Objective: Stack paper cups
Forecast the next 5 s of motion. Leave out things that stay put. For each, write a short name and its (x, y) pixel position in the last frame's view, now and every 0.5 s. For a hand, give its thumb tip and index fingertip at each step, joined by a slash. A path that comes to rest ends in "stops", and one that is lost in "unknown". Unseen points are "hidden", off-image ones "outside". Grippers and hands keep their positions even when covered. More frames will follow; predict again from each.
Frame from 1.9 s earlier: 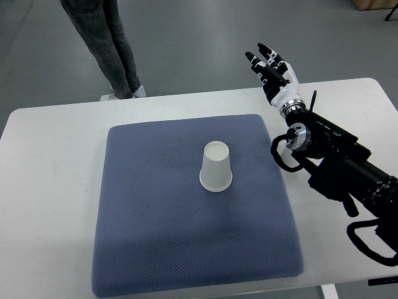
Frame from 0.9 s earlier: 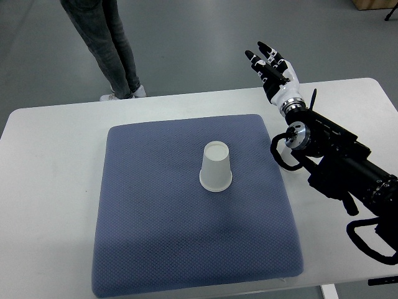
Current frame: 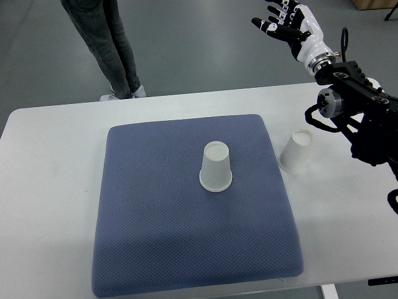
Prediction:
white paper cup: (297, 153) (297, 153) (297, 153) (297, 153) (297, 153) (298, 152) (300, 152) (302, 151) (302, 152) (301, 152) (298, 130)
black and white robot hand: (252, 21)/(269, 17) (273, 77)/(266, 49) (302, 128)/(283, 108) (307, 147)/(285, 133) (303, 155)/(281, 143) (307, 158)/(286, 145) (311, 161)/(290, 148) (311, 163)/(292, 150) (306, 160)/(291, 150) (301, 159)/(288, 151) (297, 136)/(284, 128)

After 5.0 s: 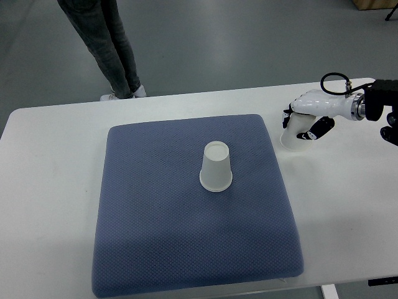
white paper cup: (298, 130) (268, 103) (234, 109) (226, 122) (218, 136) (217, 143) (218, 143) (217, 155) (215, 164) stops
black and white robot hand: (297, 136)/(284, 128) (269, 108)/(254, 100) (236, 114)/(218, 105) (229, 127)/(211, 118) (221, 141)/(204, 132) (220, 148)/(203, 139) (222, 149)/(205, 140) (225, 153)/(204, 141) (231, 144)/(207, 128) (231, 103)/(213, 80) (239, 48)/(238, 29)

